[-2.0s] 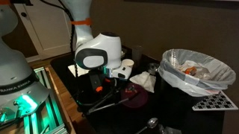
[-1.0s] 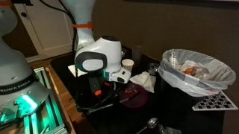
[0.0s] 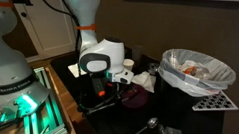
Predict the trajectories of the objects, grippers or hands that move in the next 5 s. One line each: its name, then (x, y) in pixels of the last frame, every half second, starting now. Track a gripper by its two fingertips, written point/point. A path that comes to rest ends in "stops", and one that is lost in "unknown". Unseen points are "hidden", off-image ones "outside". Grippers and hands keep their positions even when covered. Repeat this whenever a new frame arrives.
metal tongs with black tips: (113, 102) (113, 98) (114, 94) (114, 90) (114, 89) (114, 91) (114, 94) (113, 94) (112, 94) (112, 94) (116, 91)
gripper: (117, 105)/(113, 98) (117, 101)/(115, 98) (117, 98)/(115, 95) (120, 94)/(118, 91) (119, 92)/(117, 90) (119, 94)/(116, 91) (117, 95)/(114, 92) (116, 96)/(114, 93) (116, 96)/(113, 93) (115, 96)/(113, 93) (121, 93)/(118, 90)

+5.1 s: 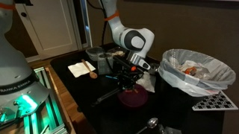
metal tongs with black tips: (117, 90) (113, 91) (112, 94) (113, 96) (114, 97) (116, 98) (118, 98) (118, 98) stops
gripper: (121, 92)/(119, 89) (117, 93)/(114, 90) (115, 97)/(112, 94) (116, 98)/(113, 96) (118, 99)/(114, 96) (119, 99)/(116, 96) (120, 99)/(117, 97) (121, 100)/(117, 98) (121, 100)/(118, 97) (121, 99)/(118, 97) (123, 101)/(118, 97)

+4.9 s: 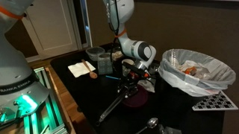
metal tongs with black tips: (119, 99) (119, 99) (119, 99) (119, 99) (119, 99) (120, 99) (120, 99) (120, 99) (120, 98) (119, 96) (118, 93)
gripper: (122, 101)/(118, 97) (122, 101)/(118, 98) (123, 101)/(118, 97) (123, 100)/(119, 97) (123, 100)/(118, 97) (123, 100)/(118, 97) (123, 100)/(119, 97) (123, 99)/(119, 97) (123, 98)/(119, 96) (123, 96)/(119, 94) (121, 94)/(117, 92)

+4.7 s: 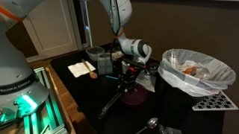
metal tongs with black tips: (119, 95) (118, 92) (117, 88) (117, 79) (118, 73) (124, 65) (130, 58) (132, 55) (134, 51) (138, 46) (147, 42)
red-orange gummy candy: hidden hidden hidden (133, 68) (136, 62) (142, 53) (147, 45) (149, 42) (151, 39) (154, 34) (168, 30)
gripper: (123, 95)/(119, 93) (120, 94)/(116, 92) (119, 89)/(116, 88) (118, 81)/(116, 79) (119, 75)/(118, 73) (123, 67)/(123, 65) (129, 58)/(129, 57) (130, 56)/(130, 55) (130, 56)/(131, 54) (133, 51)/(135, 50) (140, 46)/(142, 45)

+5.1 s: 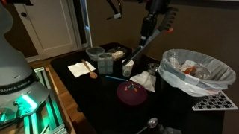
metal tongs with black tips: (148, 41) (163, 41) (164, 43) (166, 48) (168, 54) (166, 56) (166, 60) (167, 61) stops
red-orange gummy candy: (170, 30) (186, 33) (188, 37) (189, 42) (189, 47) (185, 51) (186, 57) (186, 59) (186, 60) hidden hidden
gripper: (142, 46)/(144, 45) (157, 46)/(157, 46) (157, 47)/(157, 46) (161, 52)/(160, 51) (165, 55)/(163, 54) (162, 57)/(159, 56) (164, 64)/(161, 62) stops

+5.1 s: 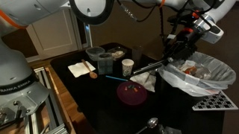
metal tongs with black tips: (166, 62) (167, 51) (169, 32) (164, 20) (155, 19) (141, 25) (124, 33) (121, 35) (117, 36) (110, 41) (104, 51)
gripper: (164, 65)/(161, 64) (166, 56)/(163, 55) (166, 35)/(164, 35) (163, 20)/(162, 20) (153, 20)/(152, 20) (138, 28)/(137, 28) (122, 34)/(122, 33) (122, 36)/(122, 36) (113, 39)/(114, 38) (109, 41)/(110, 40) (102, 53)/(103, 52)

